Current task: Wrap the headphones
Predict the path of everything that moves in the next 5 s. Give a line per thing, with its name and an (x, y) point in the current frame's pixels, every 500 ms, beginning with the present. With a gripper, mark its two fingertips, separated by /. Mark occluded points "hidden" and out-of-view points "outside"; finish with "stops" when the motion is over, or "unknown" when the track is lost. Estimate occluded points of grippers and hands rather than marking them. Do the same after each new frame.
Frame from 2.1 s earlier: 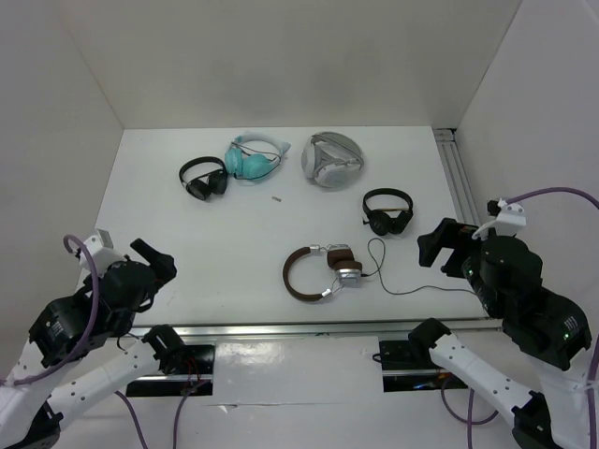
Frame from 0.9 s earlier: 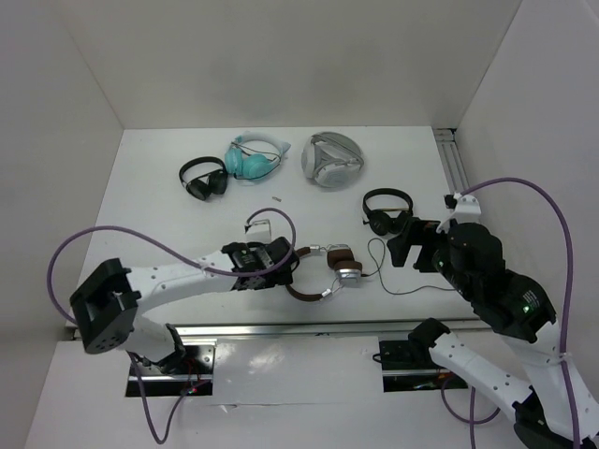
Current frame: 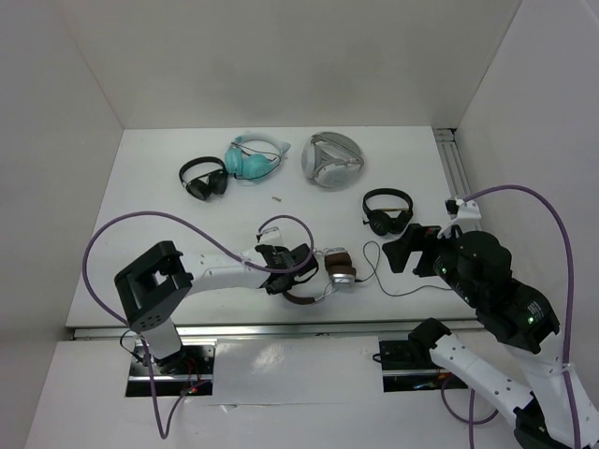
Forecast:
brown and silver wired headphones: (318, 275) (248, 200) (205, 177) (204, 177) (208, 179) (218, 190) (254, 244) (293, 299) (290, 305) (283, 299) (274, 248)
robot's left gripper: (279, 284)/(279, 284) (209, 217)/(209, 217) (141, 181)/(141, 181) (151, 184)/(151, 184) (153, 185)/(153, 185) (168, 193)/(168, 193) (212, 230)/(212, 230) (271, 266)/(271, 266) (266, 269)/(266, 269) (259, 257)/(259, 257) (228, 219)/(228, 219)
robot's right gripper: (384, 244)/(417, 243) (345, 239)/(369, 229) (315, 236)/(334, 222) (311, 235)/(328, 222) (309, 233)/(314, 228) (312, 237)/(312, 237) (329, 221)/(329, 221) (322, 238)/(322, 238) (316, 254)/(316, 254) (288, 275)/(295, 263) (280, 282)/(283, 277)

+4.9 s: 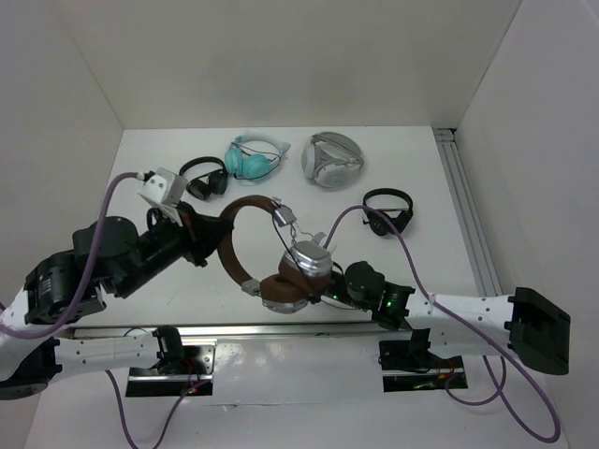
brown and silver wired headphones: (276, 255) (258, 203) (240, 200) (240, 223) (260, 265) (278, 296) (280, 299) (276, 283) (281, 254) (282, 258) (287, 255)
robot's left gripper: (233, 222)/(233, 222) (209, 200)/(209, 200) (187, 210)/(187, 210) (190, 228)/(190, 228) (216, 254)/(216, 254) (246, 280)/(246, 280) (246, 275)/(246, 275) (240, 253)/(240, 253) (235, 234)/(235, 234) (236, 240)/(236, 240) (240, 245)/(240, 245)
robot's right gripper: (281, 281)/(286, 274) (268, 313)/(268, 313) (244, 325)/(244, 325) (234, 324)/(234, 324) (268, 290)/(268, 289) (294, 252)/(296, 250) (320, 200)/(322, 198) (300, 211)/(300, 211) (274, 229)/(274, 229) (298, 206)/(298, 206) (317, 195)/(317, 195)

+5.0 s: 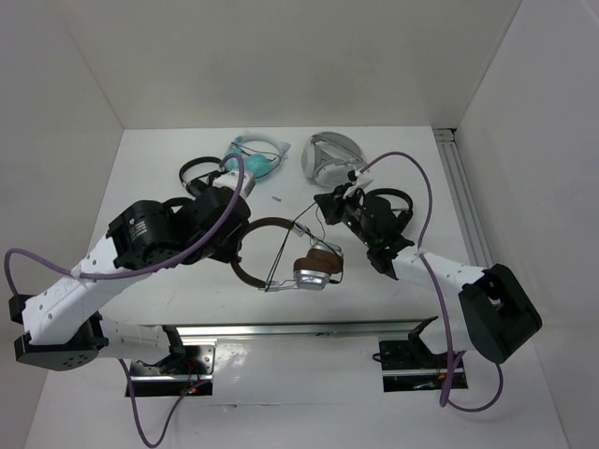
brown and silver wired headphones: (286, 255) (291, 255) (288, 232) (275, 210) (246, 181) (229, 193) (248, 231) (281, 285) (287, 305) (274, 302) (269, 294)
robot's left gripper: (240, 245)/(240, 245) (245, 242)/(245, 242) (242, 217)/(242, 217) (227, 206)/(227, 206) (189, 184)/(189, 184) (178, 204)/(178, 204) (210, 227)/(210, 227) (250, 262)/(250, 262) (255, 283)/(255, 283) (239, 272)/(239, 272) (233, 266)/(233, 266)
robot's right gripper: (317, 195)/(317, 195) (292, 214)/(292, 214) (271, 242)/(272, 241) (275, 252)/(275, 252) (265, 283)/(265, 283) (240, 304)/(240, 304) (242, 280)/(242, 280) (280, 264)/(280, 264) (307, 243)/(307, 243) (304, 247)/(304, 247) (291, 260)/(298, 251)

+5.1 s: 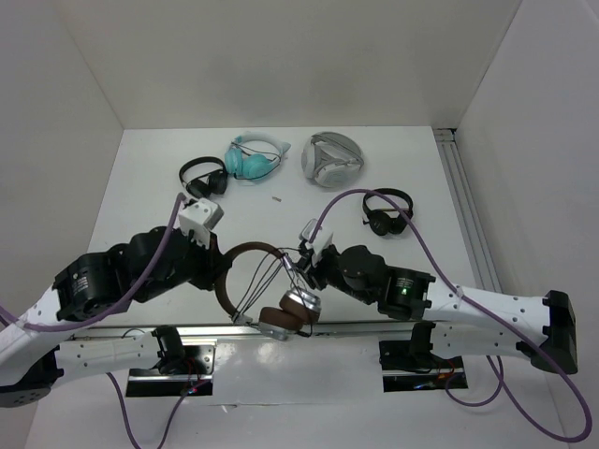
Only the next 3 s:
brown and silver wired headphones: (269, 292) (248, 249) (242, 245) (231, 234) (222, 235) stops
robot's left gripper: (231, 261)/(231, 261) (203, 245)/(203, 245) (207, 259)/(207, 259) (194, 251)/(194, 251) (188, 258)/(193, 252) (180, 250)/(202, 230) (154, 248)/(185, 237)
robot's right gripper: (291, 263)/(299, 253) (314, 244)/(339, 233) (346, 237)/(374, 239) (344, 244)/(373, 245) (338, 251)/(367, 250) (326, 242)/(361, 237) (393, 232)/(427, 228)

